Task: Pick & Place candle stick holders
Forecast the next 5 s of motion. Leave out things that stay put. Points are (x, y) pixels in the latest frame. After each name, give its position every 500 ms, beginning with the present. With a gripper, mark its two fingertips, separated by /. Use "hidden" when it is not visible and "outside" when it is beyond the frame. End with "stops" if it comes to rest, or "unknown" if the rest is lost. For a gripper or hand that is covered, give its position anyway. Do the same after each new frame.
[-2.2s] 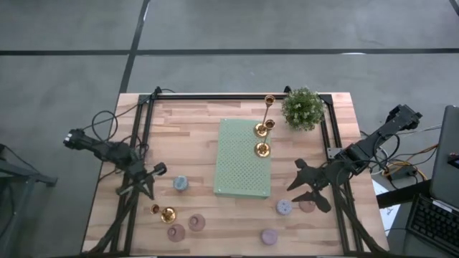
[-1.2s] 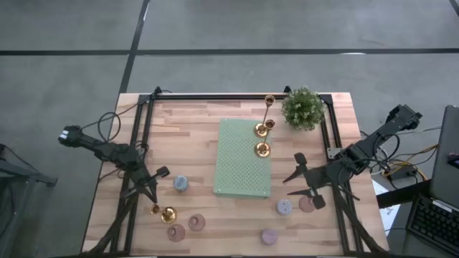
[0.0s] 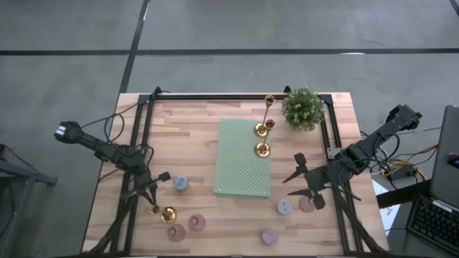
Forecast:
gold candlestick holder: (164, 214) (164, 214) (164, 214) (164, 214) (164, 214) (166, 212) (171, 210) (177, 202) (187, 193) (200, 186) (212, 180)
robot's left gripper: (156, 207)/(156, 207) (160, 207)/(158, 208) (163, 208)/(156, 212) (164, 211)/(157, 215) (167, 212)/(161, 215) (164, 216)/(164, 217) (170, 213)/(169, 213) (179, 199)/(178, 200) (185, 189)/(184, 190) (194, 171)/(194, 172) (212, 173)/(212, 174)

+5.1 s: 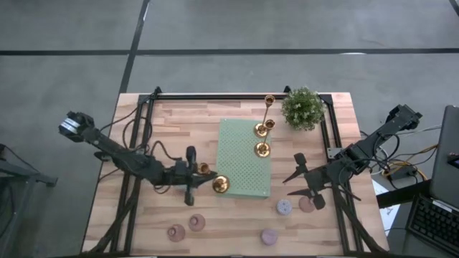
gold candlestick holder: (214, 178) (231, 168) (247, 171) (250, 169) (254, 168) (261, 167) (263, 166) stops
robot's left gripper: (217, 172)/(217, 173) (234, 161)/(235, 162) (251, 164)/(251, 166) (254, 163)/(254, 165) (257, 162)/(258, 163) (266, 162)/(266, 163) (268, 161)/(268, 162) stops
robot's right gripper: (287, 194)/(283, 184) (287, 194)/(283, 184) (287, 193)/(282, 182) (299, 178)/(296, 167) (309, 172)/(305, 162) (307, 173)/(304, 163) stops

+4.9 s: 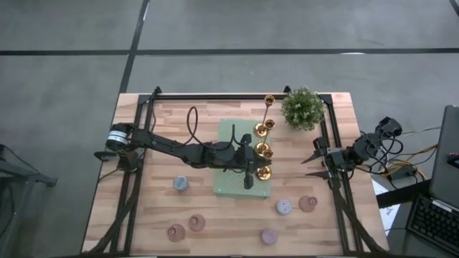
robot's left gripper: (270, 160)/(270, 161) (270, 158)/(271, 162) (270, 157)/(270, 165) (264, 155)/(265, 166) (248, 162)/(249, 174) (232, 180)/(232, 191) (209, 207)/(209, 217) (199, 223)/(200, 234) (194, 226)/(195, 237) (195, 225)/(196, 236) (198, 222)/(198, 227)

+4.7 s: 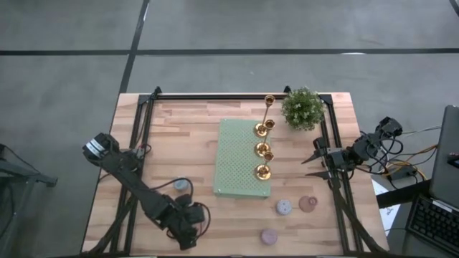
robot's left gripper: (197, 222)/(198, 232) (199, 223)/(199, 225) (200, 228)/(200, 229) (200, 218)/(200, 219) (211, 193)/(211, 194) (222, 145)/(223, 146) (233, 120)/(233, 120) (236, 120)/(236, 120) (240, 121)/(240, 122) stops

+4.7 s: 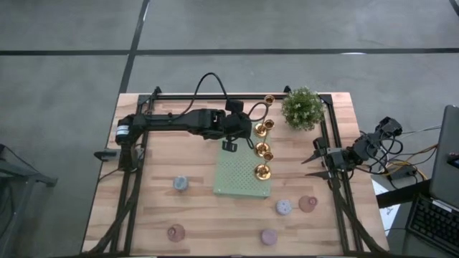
robot's left gripper: (241, 121)/(241, 123) (243, 121)/(243, 123) (245, 120)/(245, 122) (240, 120)/(240, 122) (215, 144)/(215, 147) (190, 201)/(192, 213) (175, 229)/(179, 239) (173, 237)/(176, 246) (172, 235)/(175, 243) (173, 236)/(174, 238) (175, 230)/(176, 232)

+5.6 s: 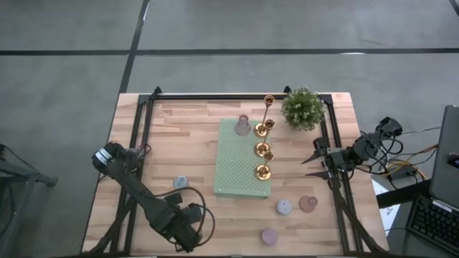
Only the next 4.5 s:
pink glass candle holder: (194, 224) (213, 196) (229, 173) hidden hidden hidden hidden hidden hidden hidden
robot's left gripper: (184, 223)/(185, 225) (201, 205)/(201, 206) (223, 162)/(223, 164) (237, 147)/(237, 149) (238, 141)/(238, 143) (238, 140)/(238, 142) (239, 140)/(239, 143) (244, 139)/(244, 142) (243, 134)/(243, 137) (235, 129)/(236, 132)

